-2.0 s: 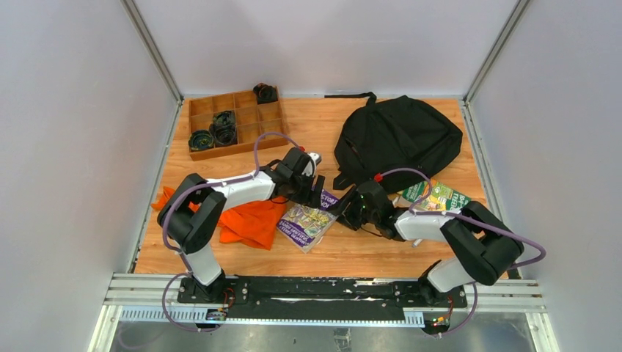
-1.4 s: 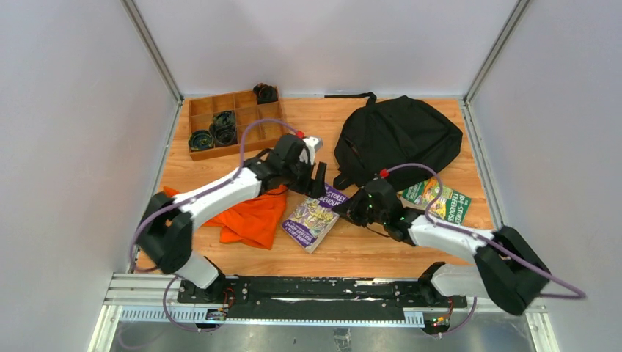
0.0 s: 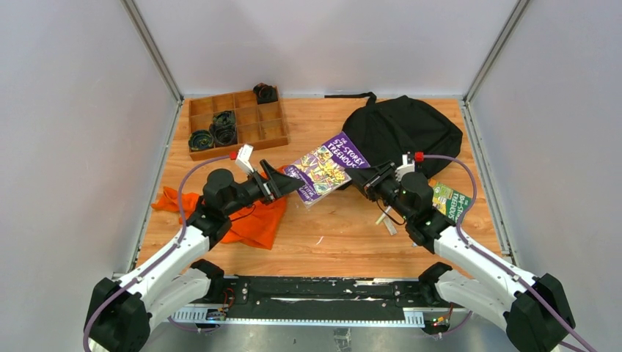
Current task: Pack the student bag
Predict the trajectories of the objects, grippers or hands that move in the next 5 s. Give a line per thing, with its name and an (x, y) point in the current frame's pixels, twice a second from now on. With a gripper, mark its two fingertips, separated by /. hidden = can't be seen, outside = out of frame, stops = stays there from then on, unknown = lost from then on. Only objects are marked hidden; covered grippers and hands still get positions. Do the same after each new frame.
purple book: (327, 169) (324, 171) (319, 169) (292, 141) (293, 151) (295, 154) (296, 155) (310, 154) (327, 152) (339, 153) (340, 159)
black backpack: (398, 145) (398, 145) (398, 145) (398, 145) (398, 145) (398, 145) (398, 145) (392, 149) (385, 154) (381, 158) (381, 158)
robot's left gripper: (294, 188)/(304, 182) (296, 189)/(304, 183) (299, 181)/(300, 180) (273, 151)/(274, 150) (276, 161)/(278, 159) (278, 162)/(280, 161) (279, 163)/(281, 161) (291, 167)/(292, 166) (314, 152)/(316, 150) (321, 159)/(323, 157) (316, 165)/(318, 163)
robot's right gripper: (346, 171)/(346, 172) (344, 171)/(345, 173) (341, 171)/(343, 175) (348, 126)/(366, 127) (355, 143)/(370, 141) (351, 145)/(368, 142) (360, 150)/(361, 149) (366, 140)/(366, 140) (374, 124)/(374, 124) stops

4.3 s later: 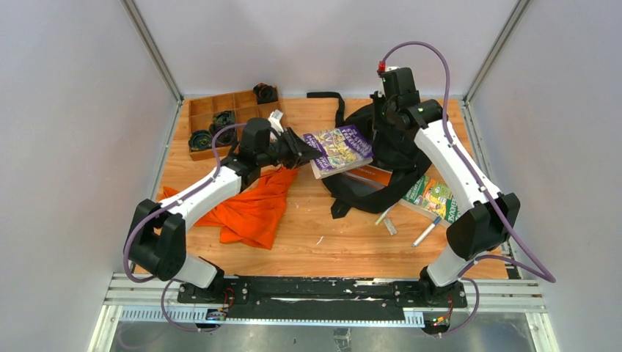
purple book: (338, 151) (339, 157) (341, 162) (342, 168) (347, 159) (351, 149) (363, 147) (369, 144) (374, 143) (371, 147) (369, 149)
robot's left gripper: (320, 156)/(322, 154) (316, 167)/(318, 164) (325, 172)/(327, 170) (326, 173)/(328, 170) (340, 162)/(342, 159) (344, 151)/(346, 148) (360, 144)/(362, 142) (368, 141)/(373, 134) (369, 155)/(381, 145) (357, 159)/(371, 158) (367, 145)/(382, 146)
robot's right gripper: (375, 123)/(375, 123) (375, 120)/(375, 120) (374, 119)/(374, 119) (373, 119)/(373, 119) (370, 120)/(370, 120) (369, 120)/(369, 120) (366, 122)/(366, 122) (372, 121)/(372, 121) (383, 111)/(383, 111) (377, 110)/(377, 110) (372, 117)/(372, 117)

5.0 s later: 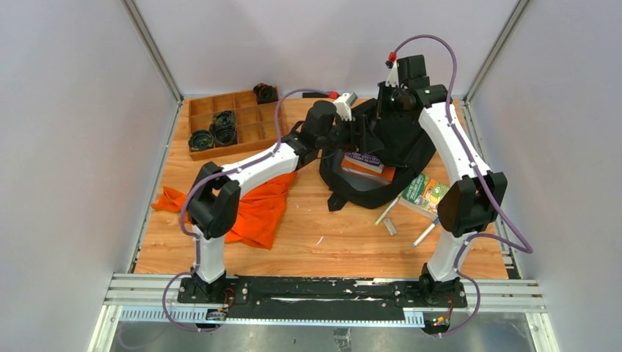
purple book: (368, 149) (368, 149) (369, 149) (368, 148) (364, 146) (355, 143) (348, 134) (342, 127) (335, 137) (333, 141) hidden
black backpack: (377, 154) (378, 154) (378, 153) (376, 151) (372, 149) (362, 146) (356, 138) (351, 133) (351, 146) (354, 150) (354, 151)
orange book: (373, 158) (373, 158) (372, 157) (369, 155) (364, 153) (356, 150) (354, 143) (351, 140) (346, 151) (344, 157) (344, 158)
robot's left gripper: (367, 144)/(383, 146) (376, 140)/(379, 141) (382, 130)/(382, 130) (380, 113)/(380, 113) (380, 109)/(380, 109) (383, 113)/(383, 113) (368, 91)/(368, 91) (358, 86)/(358, 86) (350, 119)/(350, 119) (361, 140)/(362, 140) (310, 126)/(334, 132)
robot's right gripper: (372, 117)/(372, 117) (372, 118)/(372, 118) (428, 113)/(452, 123) (418, 156)/(428, 172) (393, 148)/(405, 163) (374, 159)/(388, 170) (382, 138)/(382, 138) (376, 142)/(376, 142) (368, 152)/(382, 157) (415, 174)/(437, 183) (440, 199)/(456, 216)

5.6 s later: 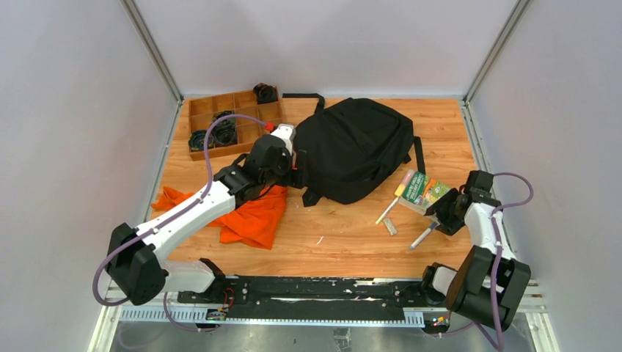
green book: (434, 200) (434, 200) (431, 200) (433, 200) (435, 199) (437, 197) (444, 199) (459, 164) (394, 153) (340, 161) (323, 171)
white marker with blue cap: (425, 234) (423, 233) (405, 233) stops
robot's left gripper: (284, 170)/(307, 174) (283, 172)/(306, 176) (285, 172)/(309, 176) (289, 173)/(312, 177) (290, 173)/(315, 177) (294, 176)/(318, 180) (297, 176)/(320, 182) (295, 154)/(320, 162) (297, 146)/(321, 156) (308, 168)/(327, 171) (319, 169)/(321, 168)
robot's right gripper: (426, 215)/(435, 226) (422, 215)/(430, 224) (395, 215)/(406, 223) (418, 193)/(429, 214) (424, 191)/(424, 214) (434, 209)/(433, 216) (445, 208)/(445, 209) (460, 174)/(460, 174) (399, 150)/(400, 150) (359, 166)/(359, 166) (339, 177)/(341, 177)

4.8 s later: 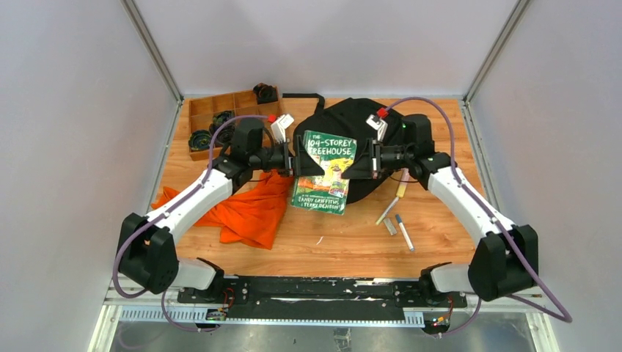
purple book: hidden hidden hidden hidden hidden hidden hidden hidden hidden (328, 141) (343, 151)
green book: (324, 172) (322, 168) (330, 112) (331, 111) (331, 111) (331, 112) (347, 127) (383, 151) (396, 172) (384, 192) (370, 202)
orange book: hidden hidden hidden hidden hidden hidden hidden hidden hidden (342, 157) (352, 164)
robot's left gripper: (312, 173)/(324, 171) (318, 162)/(321, 161) (325, 106)/(325, 104) (325, 101)/(325, 99) (324, 100)/(324, 98) (325, 109)/(326, 107) (324, 114)/(326, 109) (284, 139)/(304, 129) (293, 158)/(309, 148) (320, 131)/(320, 131) (350, 108)/(350, 108)
robot's right gripper: (343, 176)/(343, 176) (351, 189)/(359, 192) (348, 177)/(351, 183) (339, 144)/(340, 146) (335, 133)/(334, 133) (339, 133)/(338, 136) (338, 131)/(337, 133) (400, 161)/(402, 163) (405, 184)/(409, 186) (392, 199)/(395, 200) (376, 210)/(377, 212)

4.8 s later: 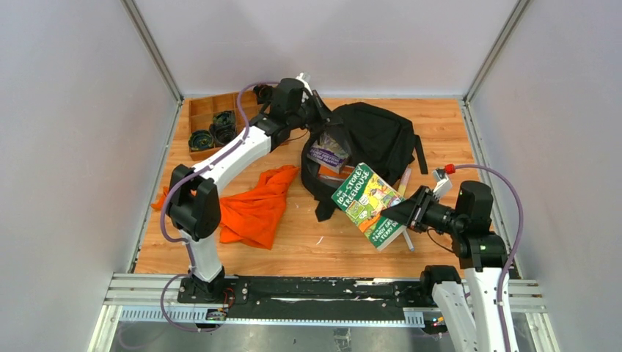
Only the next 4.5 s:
purple book: (333, 149) (353, 153) (361, 154) hidden hidden (365, 148) (366, 151) hidden hidden hidden
black backpack: (358, 154) (365, 157) (368, 159) stops
green book: (372, 206) (367, 196) (376, 181) (371, 163) (363, 155) (363, 145) (363, 153) (363, 167) stops
orange book: (345, 161) (360, 167) (368, 170) (373, 172) (375, 173) (376, 171) (379, 170) (385, 168) stops
robot's left gripper: (341, 120)/(341, 120) (358, 100)/(358, 100) (359, 103)/(359, 103) (359, 107)/(359, 107) (360, 112)/(360, 112) (355, 123)/(355, 123) (352, 121)/(352, 121) (351, 136)/(351, 136) (351, 138)/(351, 138) (350, 145)/(350, 145)
robot's right gripper: (382, 212)/(384, 213) (374, 205)/(375, 208) (380, 186)/(380, 192) (375, 156)/(374, 161) (365, 155)/(366, 160) (365, 134)/(369, 150) (373, 141)/(383, 162) (377, 169)/(396, 180) (346, 177)/(372, 169) (370, 155)/(370, 155)

